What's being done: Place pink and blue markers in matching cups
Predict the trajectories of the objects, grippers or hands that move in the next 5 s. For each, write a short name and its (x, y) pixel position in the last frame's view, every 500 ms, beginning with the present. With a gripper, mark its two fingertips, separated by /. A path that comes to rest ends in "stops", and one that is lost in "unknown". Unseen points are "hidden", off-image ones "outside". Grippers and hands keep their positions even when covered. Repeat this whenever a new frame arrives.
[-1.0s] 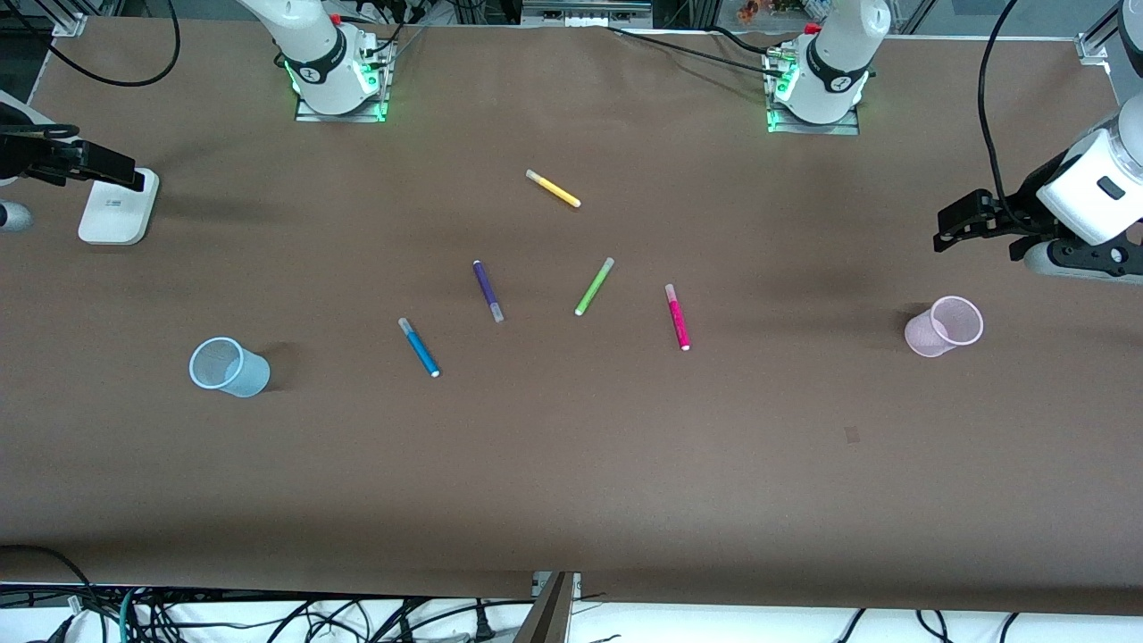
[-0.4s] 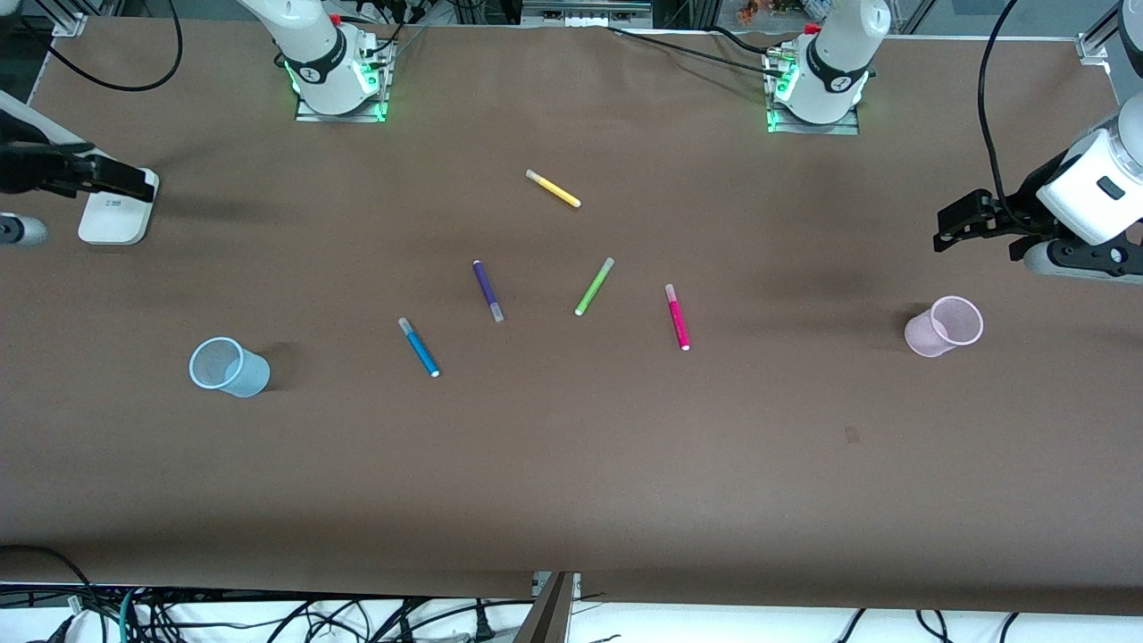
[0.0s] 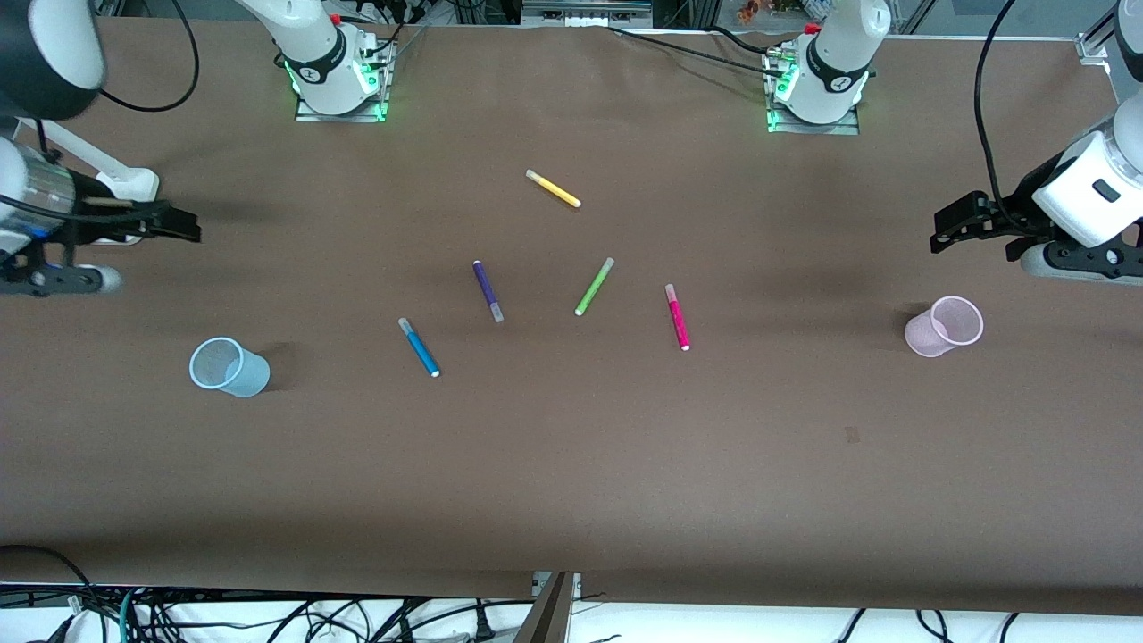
blue marker: (420, 347) (420, 347) (420, 347) (420, 347) (420, 347) (420, 347) (420, 347) (413, 347) (315, 351) (266, 350) (238, 350)
pink marker: (677, 316) (677, 316) (677, 316) (677, 316) (677, 316) (677, 316) (677, 316) hidden (880, 305) (967, 302) (981, 295)
robot's left gripper: (934, 246)/(1004, 253) (858, 295)/(919, 292) (752, 334)/(804, 322) (670, 310)/(715, 294) (665, 321)/(706, 304) (663, 322)/(686, 311) (672, 321)/(679, 318) (722, 324)/(730, 321) (843, 309)/(853, 305) (967, 306)/(978, 305) (979, 298)/(990, 298)
robot's right gripper: (130, 238)/(197, 237) (223, 298)/(286, 291) (323, 348)/(377, 332) (381, 371)/(428, 353) (395, 371)/(438, 353) (396, 365)/(433, 348) (405, 362)/(426, 352) (409, 363)/(417, 359) (335, 365)/(343, 360) (263, 353)/(270, 346) (251, 363)/(257, 356)

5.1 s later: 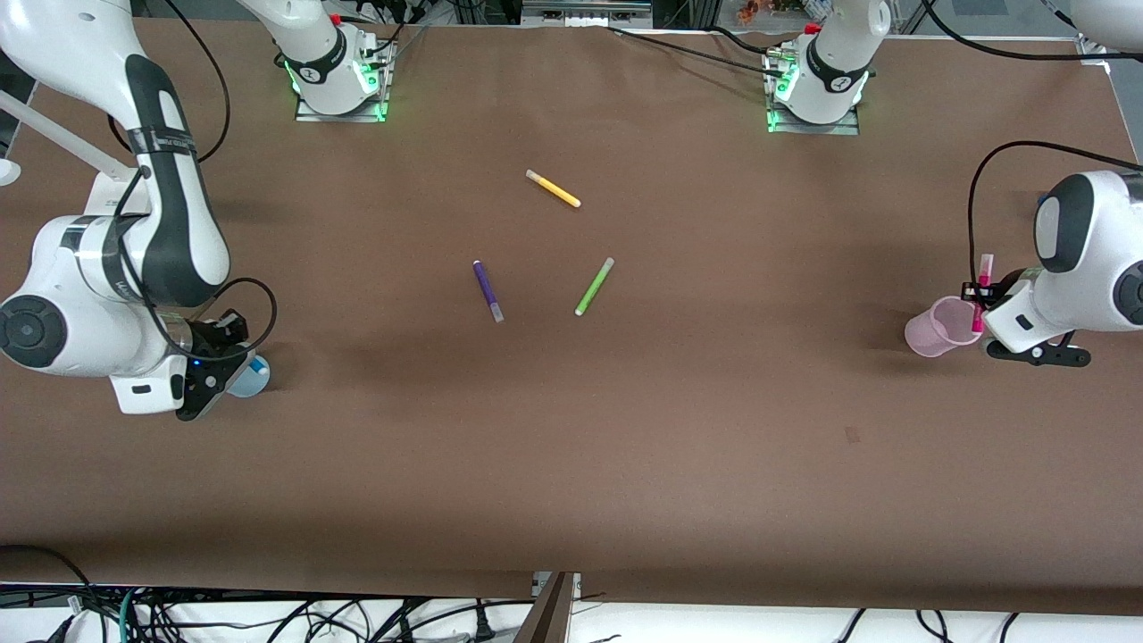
blue marker: (232, 350) hidden (163, 359) (164, 356) (161, 355) (172, 354) (190, 362) hidden hidden (212, 370) (212, 370)
pink marker: (980, 293) (976, 291) (969, 293) (970, 301) (946, 328) stops
robot's left gripper: (977, 295)/(987, 296) (971, 292)/(981, 293) (965, 296)/(975, 297) (965, 301)/(978, 304) (955, 303)/(1003, 316) (951, 324)/(1010, 333) (964, 307)/(1030, 316) (931, 263)/(1001, 269) (920, 248)/(989, 254) (929, 241)/(998, 247) (932, 241)/(1000, 248)
robot's right gripper: (238, 357)/(244, 349) (173, 359)/(179, 351) (186, 370)/(190, 361) (186, 368)/(189, 359) (176, 366)/(178, 356) (195, 363)/(197, 354) (191, 367)/(193, 352) (191, 385)/(199, 335) (183, 384)/(204, 333) (178, 367)/(221, 322) (144, 303)/(210, 277)

